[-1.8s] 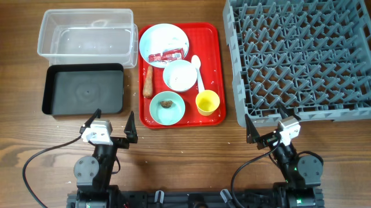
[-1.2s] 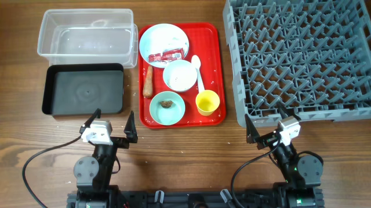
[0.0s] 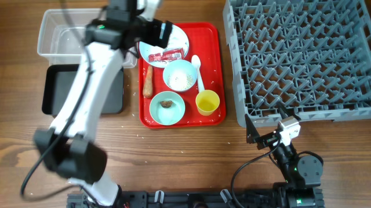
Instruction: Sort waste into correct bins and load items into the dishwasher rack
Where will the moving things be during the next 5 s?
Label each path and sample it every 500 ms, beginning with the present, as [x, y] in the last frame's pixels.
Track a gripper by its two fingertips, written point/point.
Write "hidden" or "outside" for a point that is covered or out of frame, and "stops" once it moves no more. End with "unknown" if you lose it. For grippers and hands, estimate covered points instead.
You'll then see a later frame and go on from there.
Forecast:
red wrapper: [166, 55] [166, 55] [166, 55] [166, 55] [161, 44] [136, 29] [93, 36] [109, 47] stops
curled white napkin: [162, 42] [162, 42] [162, 42] hidden hidden [161, 10] hidden [99, 34] stops
robot's left gripper: [144, 19]/[172, 31] [156, 22]/[183, 32] [161, 38]/[183, 47] [170, 47]/[176, 49] [172, 35]/[172, 35] [134, 10]/[134, 10] [90, 22]/[91, 22] [85, 26]/[106, 15] [163, 11]/[187, 21] [161, 38]/[180, 42] [168, 43]/[168, 43]

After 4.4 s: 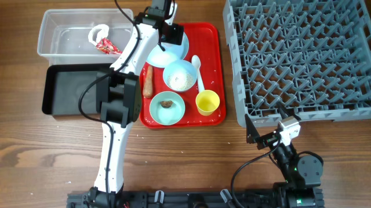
green bowl: [167, 108] [167, 108] [167, 108] [167, 108] [167, 108] [167, 108] [167, 108] [157, 99] [135, 90] [88, 80] [76, 77]
brown food scrap: [166, 104] [166, 104] [166, 104] [166, 104] [166, 104] hidden hidden hidden hidden [87, 88] [69, 97]
robot's left gripper: [161, 32]/[181, 36] [168, 42]/[168, 42] [113, 9]/[113, 9] [89, 45]/[114, 34] [106, 65]/[137, 58] [159, 98]/[184, 103] [173, 114]/[185, 119] [176, 118]/[177, 118] [151, 85]/[151, 85] [88, 73]/[88, 73] [65, 70]/[65, 70]

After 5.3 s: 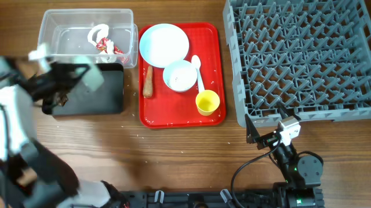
green bowl: [89, 73] [152, 98] [160, 109] stops
light blue bowl: [180, 76] [180, 76] [180, 76] [180, 76] [180, 76] [179, 73] [145, 72] [92, 84] [91, 77] [92, 77] [111, 77]
white rice: [180, 80] [180, 80] hidden hidden [180, 80] [179, 77] [143, 77] [86, 94] [85, 98] [87, 96] [87, 95]
robot's left gripper: [90, 66]/[90, 66] [168, 100]/[168, 100] [169, 112]/[183, 116] [185, 73]/[202, 82] [189, 78]/[199, 84] [193, 79]/[193, 79] [152, 66]/[152, 66] [98, 73]/[98, 73] [93, 69]/[93, 69] [86, 70]/[86, 70] [91, 67]/[91, 67]

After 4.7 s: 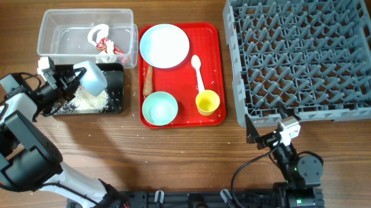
light blue bowl: [92, 77] [124, 76] [157, 75] [173, 76] [177, 78] stops
carrot: [148, 82] [148, 82] [148, 82] hidden hidden [148, 82] [148, 82] [148, 82] [147, 72] [133, 66] [103, 82]
light blue plate: [164, 46] [164, 46] [164, 46] [164, 46] [164, 46] [164, 46] [164, 46] [165, 46] [168, 45] [172, 45] [172, 45]
robot's left gripper: [86, 70]/[86, 70] [115, 55]/[115, 55] [184, 76]/[184, 76] [179, 80]/[191, 86] [174, 71]/[188, 75] [136, 69]/[149, 67] [144, 77]/[154, 77] [151, 81]/[153, 81] [150, 68]/[153, 68] [103, 57]/[106, 55] [78, 87]/[79, 84]

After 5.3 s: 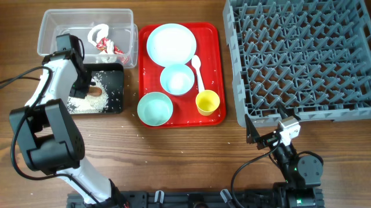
yellow cup: [208, 102] [208, 102] [208, 102] [208, 102] [208, 102] [208, 102] [210, 104] [212, 94] [203, 79] [194, 65] [192, 58]
robot's left gripper: [82, 93]/[84, 87] [79, 90]/[83, 82] [107, 68]/[121, 58] [135, 59]/[152, 54] [166, 67]/[187, 67] [188, 91]/[207, 95] [201, 101]/[201, 101] [203, 93]/[203, 93] [181, 64]/[181, 64] [182, 63]/[182, 63] [184, 65]/[184, 65]
robot's right gripper: [246, 114]/[276, 103] [246, 114]/[276, 103] [246, 114]/[276, 103] [246, 114]/[276, 103] [246, 114]/[276, 103] [246, 114]/[276, 103] [246, 114]/[276, 103] [249, 116]/[271, 101] [227, 74]/[232, 50] [208, 66]/[206, 55] [195, 66]/[195, 57]

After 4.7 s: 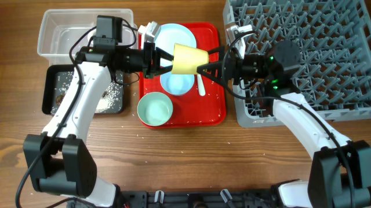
yellow cup: [190, 60] [193, 57] [196, 55] [231, 52] [259, 54] [272, 77] [280, 99] [278, 102] [276, 105] stops
robot's left gripper: [182, 63]/[182, 63] [184, 65]/[184, 65] [184, 66]/[185, 63] [177, 65]/[183, 60] [156, 63]/[169, 58] [150, 64]/[164, 59] [150, 65]/[164, 60] [149, 66]/[164, 60] [133, 64]/[148, 56] [109, 69]/[127, 58] [105, 72]/[129, 59]
robot's right gripper: [198, 69]/[197, 58] [195, 66]/[195, 57] [201, 61]/[201, 53] [237, 55]/[238, 54] [253, 58]/[264, 61] [275, 87]/[294, 91] [274, 92]/[293, 97] [272, 73]/[297, 79] [197, 63]/[215, 63] [189, 77]/[201, 78] [191, 81]/[200, 82]

